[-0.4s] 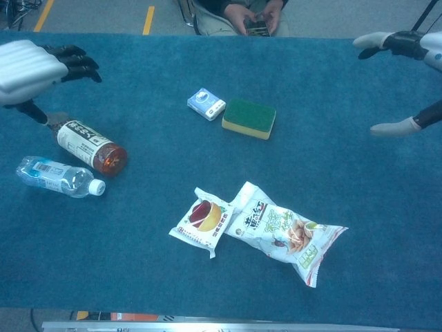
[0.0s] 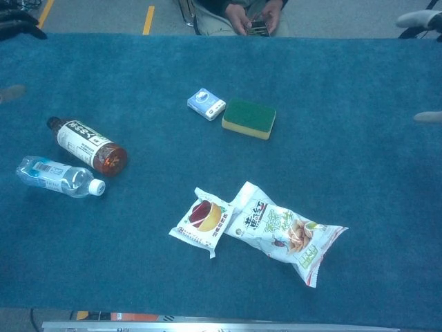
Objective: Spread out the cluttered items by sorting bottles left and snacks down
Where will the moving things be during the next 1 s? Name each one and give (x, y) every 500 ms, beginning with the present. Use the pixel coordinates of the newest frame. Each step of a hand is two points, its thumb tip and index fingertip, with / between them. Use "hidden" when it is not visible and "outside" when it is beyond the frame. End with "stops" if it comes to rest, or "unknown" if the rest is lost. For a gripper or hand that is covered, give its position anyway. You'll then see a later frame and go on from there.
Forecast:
human hand on the left: (249, 26)/(246, 35) (251, 19)/(248, 33) (253, 17)/(247, 35)

